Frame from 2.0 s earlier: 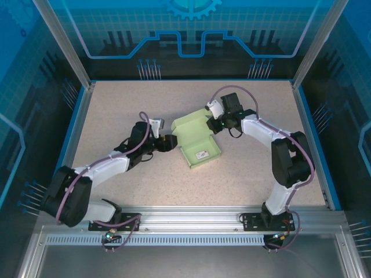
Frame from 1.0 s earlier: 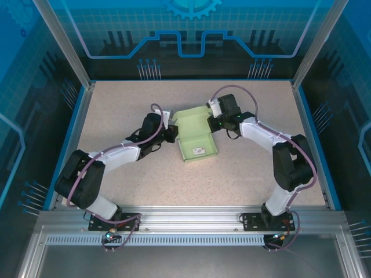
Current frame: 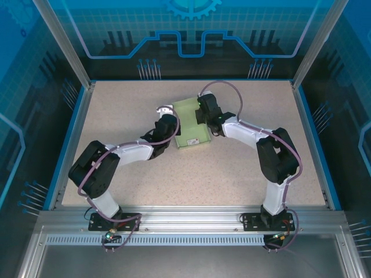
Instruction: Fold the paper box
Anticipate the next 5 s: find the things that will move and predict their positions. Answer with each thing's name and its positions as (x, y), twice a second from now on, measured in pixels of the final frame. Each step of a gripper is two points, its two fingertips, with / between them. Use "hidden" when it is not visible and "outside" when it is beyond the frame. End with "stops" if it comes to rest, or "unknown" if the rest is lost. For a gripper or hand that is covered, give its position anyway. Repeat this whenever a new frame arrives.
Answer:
light green paper box: (191, 124) (194, 128) (197, 131) (198, 133) (200, 130) stops
robot's left gripper: (172, 119)/(172, 119) (175, 126)/(175, 126) (179, 131)/(182, 132) (179, 132)/(179, 132) (181, 125)/(182, 125) (184, 124)/(184, 124) (184, 125)/(184, 125) (184, 125)/(184, 125) (183, 126)/(184, 126) (177, 127)/(187, 131) (177, 124)/(186, 128)
robot's right gripper: (203, 111)/(204, 111) (204, 114)/(204, 114) (206, 118)/(207, 118) (208, 121)/(210, 121) (208, 122)/(218, 119) (220, 120)/(232, 114) (217, 117)/(222, 113) (218, 118)/(221, 116) stops

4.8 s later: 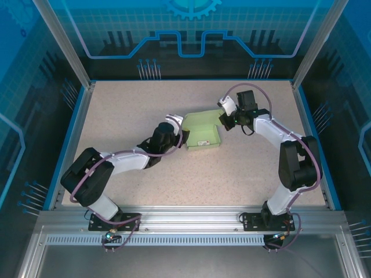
light green paper box: (202, 130) (203, 130) (203, 130) (202, 130) (200, 129) (198, 130) (198, 135) (197, 140) (196, 142) stops
robot's left gripper: (175, 126)/(186, 130) (181, 123)/(185, 126) (183, 123)/(183, 123) (181, 121)/(181, 121) (181, 119)/(181, 119) (180, 127)/(180, 127) (182, 134)/(182, 134) (181, 140)/(181, 140) (179, 142)/(183, 143) (176, 144)/(187, 146) (170, 144)/(183, 148)
robot's right gripper: (221, 118)/(221, 118) (221, 118)/(221, 118) (221, 118)/(221, 118) (216, 120)/(216, 120) (214, 115)/(214, 115) (211, 120)/(211, 120) (212, 127)/(212, 127) (212, 133)/(213, 133) stops

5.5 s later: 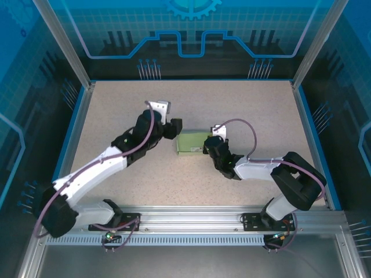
light green paper box: (194, 143) (194, 143) (194, 144) (192, 148) (190, 152) (190, 153) (191, 153) (195, 155) (203, 159) stops
robot's left gripper: (166, 118)/(179, 120) (185, 120)/(196, 123) (188, 131)/(198, 134) (189, 138)/(198, 142) (189, 143)/(198, 147) (186, 139)/(197, 144) (170, 139)/(181, 140) (179, 156)/(188, 156) (185, 158)/(195, 159) (187, 158)/(193, 158) (186, 156)/(192, 156)
robot's right gripper: (212, 136)/(212, 136) (212, 136)/(212, 136) (212, 138)/(213, 137) (211, 145)/(218, 144) (213, 145)/(223, 143) (211, 148)/(220, 146) (203, 153)/(212, 151) (207, 155)/(217, 155) (210, 158)/(219, 159) (205, 157)/(210, 159) (205, 155)/(210, 157)

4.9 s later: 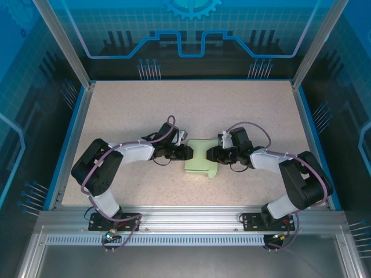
light green paper box: (202, 157) (201, 153) (202, 150) (203, 147) (201, 148) (201, 148) (201, 148) (201, 148) (201, 147) (200, 145) (197, 140)
robot's left gripper: (186, 156)/(192, 156) (187, 153)/(193, 152) (188, 150)/(195, 149) (189, 150)/(196, 149) (187, 151)/(195, 150) (179, 146)/(189, 145) (178, 153)/(189, 157) (188, 156)/(201, 166) (191, 152)/(204, 161) (194, 152)/(200, 157) (188, 148)/(194, 152)
robot's right gripper: (205, 156)/(210, 157) (205, 152)/(210, 154) (205, 150)/(210, 151) (202, 143)/(206, 144) (199, 142)/(204, 143) (198, 144)/(203, 144) (198, 143)/(203, 144) (197, 143)/(201, 143) (197, 142)/(201, 143) (199, 140)/(204, 142) (205, 127)/(213, 127)

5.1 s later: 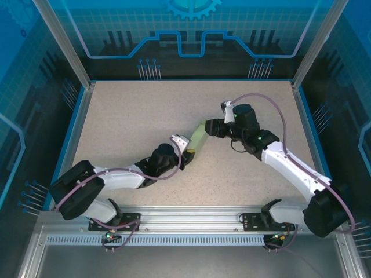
light green paper box: (197, 140) (192, 141) (193, 146) (194, 148) (194, 148) (194, 148) (194, 148) (195, 148) (194, 148) stops
robot's left gripper: (187, 146)/(193, 150) (181, 144)/(185, 149) (182, 149)/(185, 154) (183, 150)/(186, 155) (183, 150)/(186, 155) (183, 149)/(186, 155) (184, 148)/(187, 154) (184, 148)/(188, 153) (185, 147)/(188, 153) (183, 142)/(190, 152) (172, 137)/(183, 145)
robot's right gripper: (206, 124)/(215, 123) (213, 124)/(222, 116) (211, 135)/(215, 125) (210, 131)/(212, 123) (209, 131)/(209, 128) (208, 131)/(208, 131) (208, 131)/(208, 131) (209, 130)/(209, 130) (211, 133)/(212, 133) (212, 135)/(212, 135) (210, 137)/(211, 137)

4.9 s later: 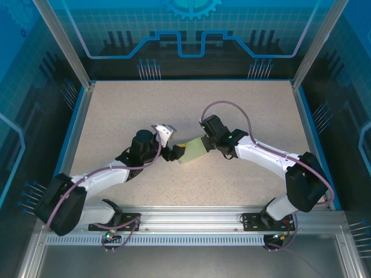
robot's left gripper: (174, 136)/(185, 145) (173, 146)/(179, 150) (175, 146)/(177, 146) (175, 143)/(176, 143) (175, 143)/(177, 143) (175, 143)/(177, 143) (175, 143)/(177, 143) (176, 142)/(178, 142) (176, 142)/(178, 141) (176, 141)/(178, 141) (176, 145)/(178, 145)

